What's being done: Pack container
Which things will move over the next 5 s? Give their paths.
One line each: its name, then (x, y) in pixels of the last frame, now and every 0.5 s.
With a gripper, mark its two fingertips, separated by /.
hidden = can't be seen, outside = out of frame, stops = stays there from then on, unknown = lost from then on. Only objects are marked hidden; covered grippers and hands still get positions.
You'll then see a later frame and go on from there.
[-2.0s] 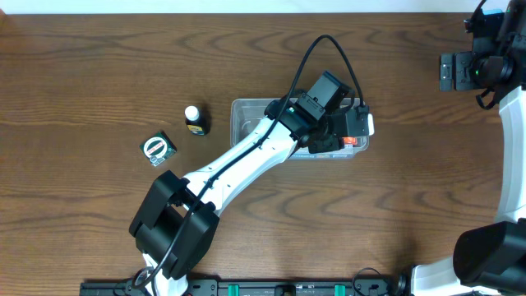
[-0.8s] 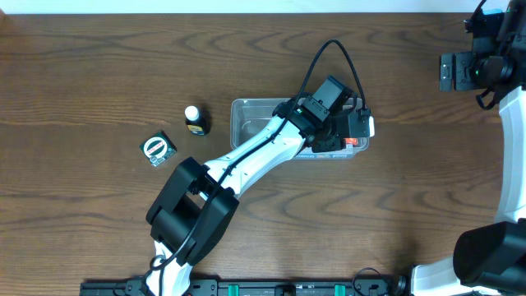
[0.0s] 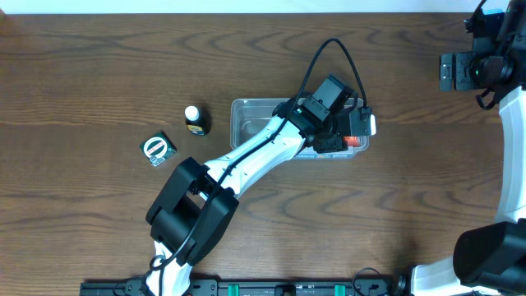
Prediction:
robot's left gripper: (341, 114)/(343, 141) (341, 112)/(343, 141) (267, 69)/(296, 105) (122, 117)/(165, 103) (132, 138)/(169, 117) (130, 147)/(162, 121) (129, 152)/(159, 126) (142, 163)/(171, 140) (142, 158)/(173, 138) (151, 165)/(181, 145) (148, 163)/(174, 143)

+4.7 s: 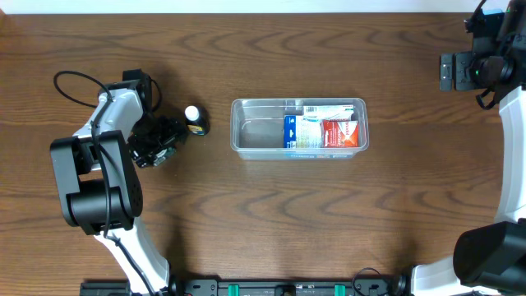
robot's left gripper: (153, 163)/(181, 144) (143, 163)/(169, 143) (146, 161)/(167, 145) (154, 164)/(175, 147) (148, 161)/(171, 145) (146, 158)/(167, 140) (145, 160)/(166, 143) (147, 161)/(166, 145) (148, 164)/(165, 149) (139, 152)/(159, 140) (173, 121)/(198, 115)

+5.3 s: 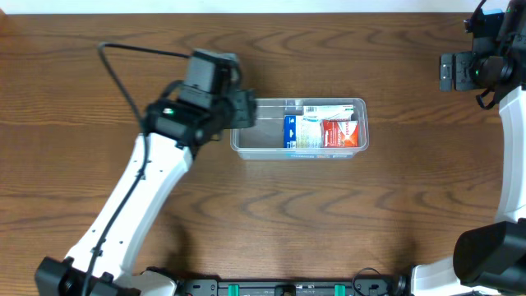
robot's left gripper: (228, 105)/(253, 105) (283, 111)/(307, 112) (291, 123)/(314, 124) (293, 125)/(316, 126) (295, 133)/(317, 136) (295, 133)/(317, 135) (296, 132)/(318, 134) (294, 132)/(320, 134) (289, 131)/(326, 135) (275, 122)/(314, 127) (184, 97)/(224, 86)

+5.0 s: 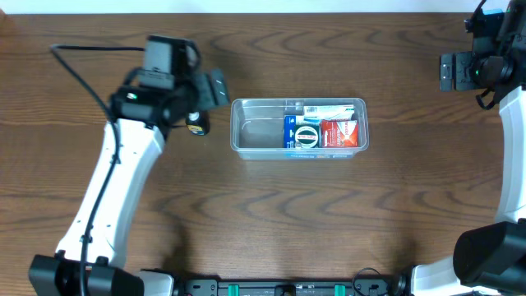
small dark bottle with white cap: (196, 121) (196, 121) (196, 121) (195, 121) (193, 123) (193, 118) (229, 111) (261, 120) (264, 130) stops
robot's left gripper: (184, 97)/(224, 86) (165, 108)/(203, 98) (169, 112)/(206, 106) (180, 114)/(197, 111) (185, 114)/(195, 112) (183, 120)/(193, 119) (212, 93)/(223, 92) (261, 107)/(271, 109) (260, 114)/(270, 116) (260, 120)/(271, 123) (253, 119)/(277, 124)

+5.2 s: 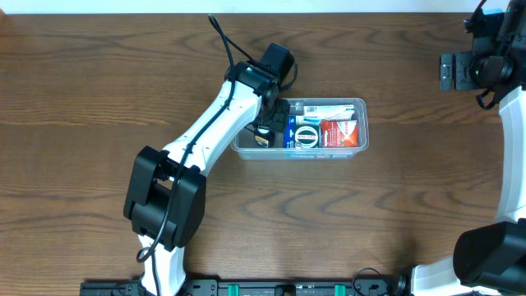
robot's left gripper: (253, 119)/(278, 124) (236, 114)/(278, 122) (193, 138)/(242, 149) (123, 117)/(178, 111) (117, 153)/(160, 140) (118, 167)/(159, 155) (126, 174)/(165, 162) stops
robot's right gripper: (445, 69)/(496, 63) (445, 69)/(496, 63) (445, 69)/(496, 63) (445, 69)/(496, 63) (445, 69)/(496, 63) (445, 69)/(496, 63) (445, 69)/(496, 63) (445, 69)/(496, 63) (445, 69)/(496, 63) (447, 67)/(501, 61) (405, 70)/(471, 45)

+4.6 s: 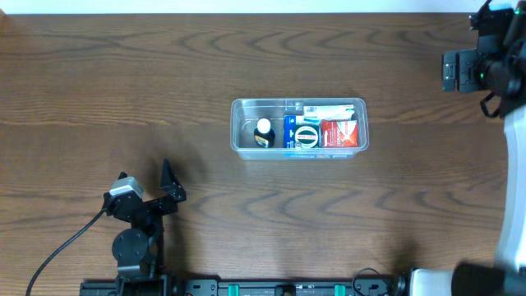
robot's right gripper: (447, 62)/(504, 54) (402, 70)/(471, 43) (390, 89)/(450, 74) (377, 152)/(426, 140) (373, 163)/(418, 153) (374, 166)/(417, 160) stops

